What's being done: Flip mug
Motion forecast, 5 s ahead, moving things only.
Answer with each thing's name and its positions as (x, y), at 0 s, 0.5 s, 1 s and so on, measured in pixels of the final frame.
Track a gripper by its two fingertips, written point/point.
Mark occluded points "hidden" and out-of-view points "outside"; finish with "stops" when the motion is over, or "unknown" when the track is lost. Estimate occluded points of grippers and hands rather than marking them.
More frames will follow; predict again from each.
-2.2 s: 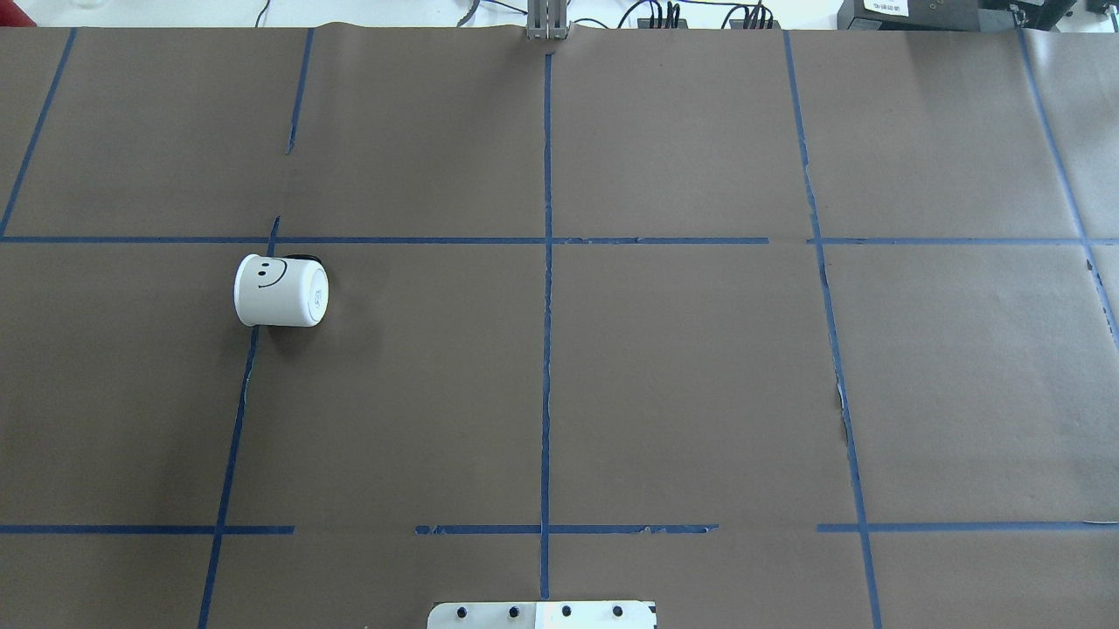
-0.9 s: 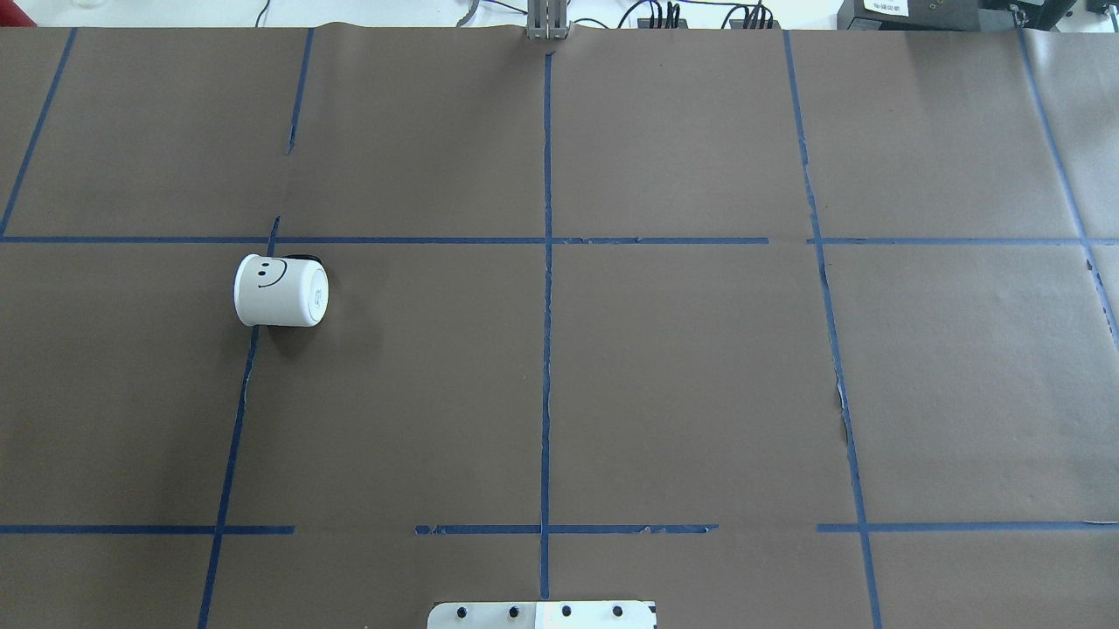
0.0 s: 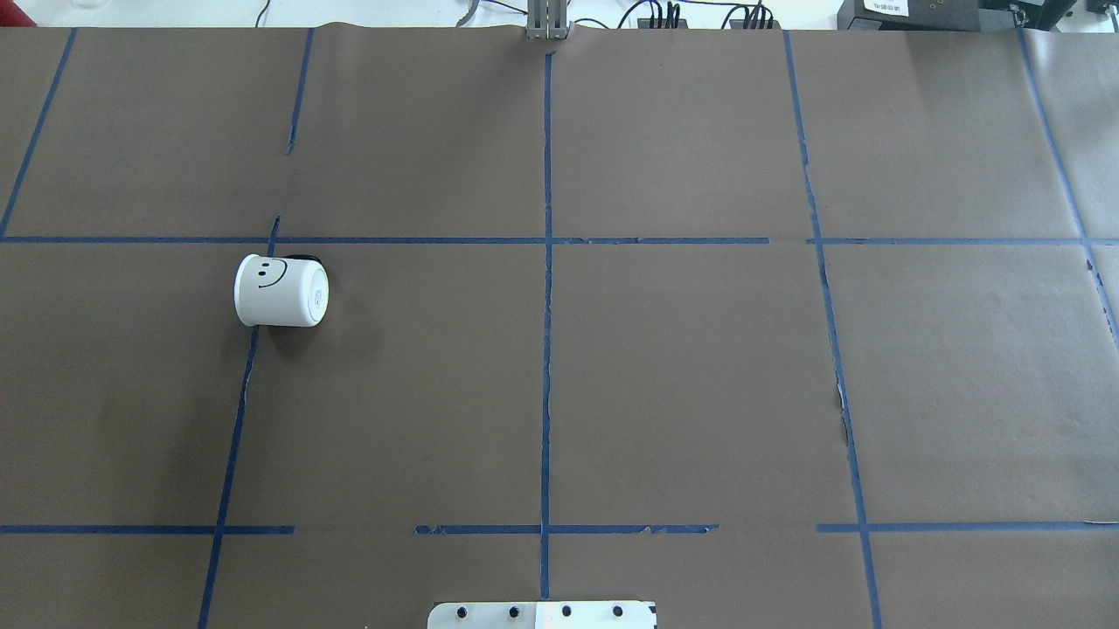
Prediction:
robot's left gripper: outside outside (62, 255)/(98, 217) (129, 243)/(149, 209) (171, 234)/(187, 203) (172, 245)/(182, 219) (209, 260)/(213, 227) (236, 269)/(239, 233) (229, 277)/(232, 242) (247, 284)/(252, 249) (269, 286)/(275, 256)

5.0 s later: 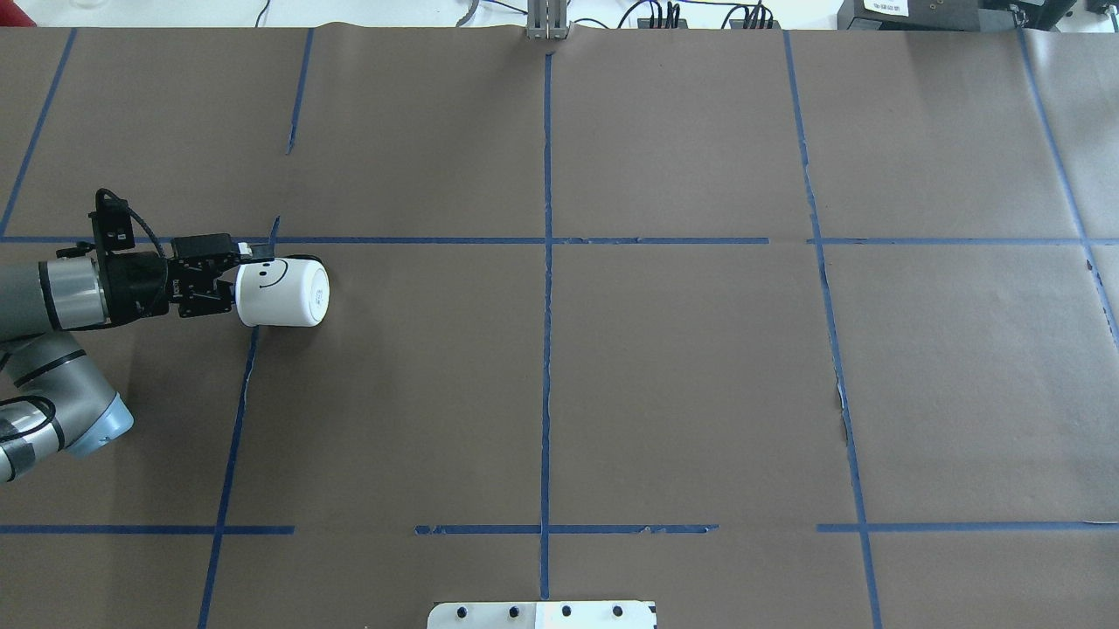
white smiley mug: (282, 290) (285, 294) (293, 284) (363, 249) (457, 228) (502, 249) (530, 288) (536, 296) (547, 302) stops
robot's left gripper: (271, 285)/(277, 258) (282, 273)/(283, 268) (289, 262)/(289, 259) (362, 224)/(363, 220) (470, 197)/(473, 193) (540, 239)/(545, 237) (558, 276)/(562, 275) (558, 293)/(562, 291) (562, 294)/(567, 293) (568, 290)/(572, 288) (561, 294)/(583, 288)

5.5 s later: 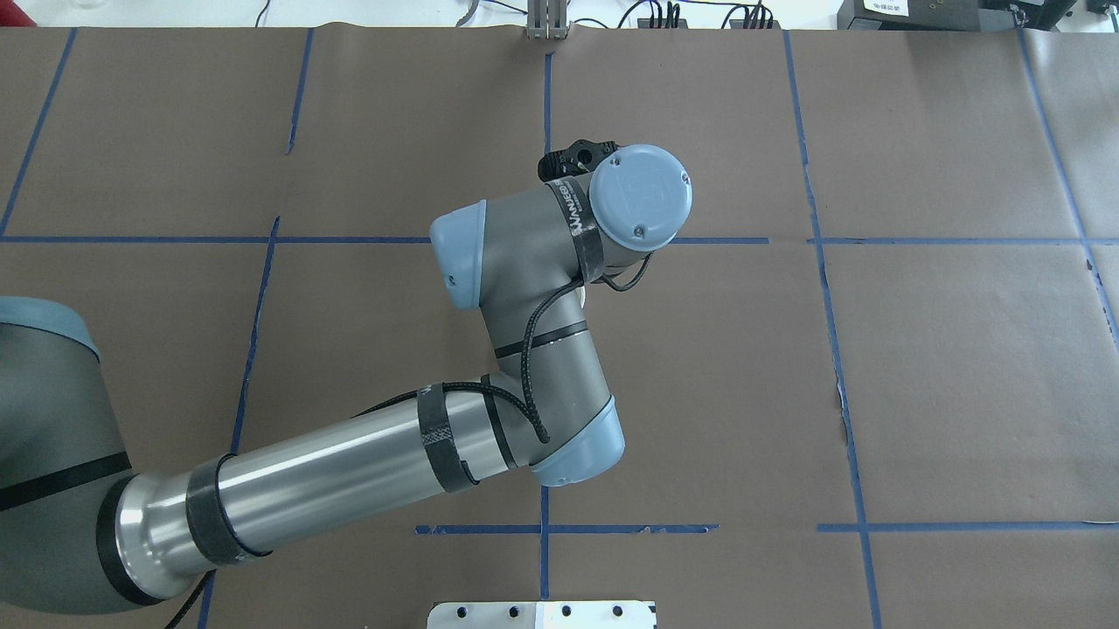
robot's left gripper: (542, 278)/(608, 264) (504, 212)/(579, 201) (319, 155)/(403, 153) (109, 143)/(196, 153) outside outside outside outside stops

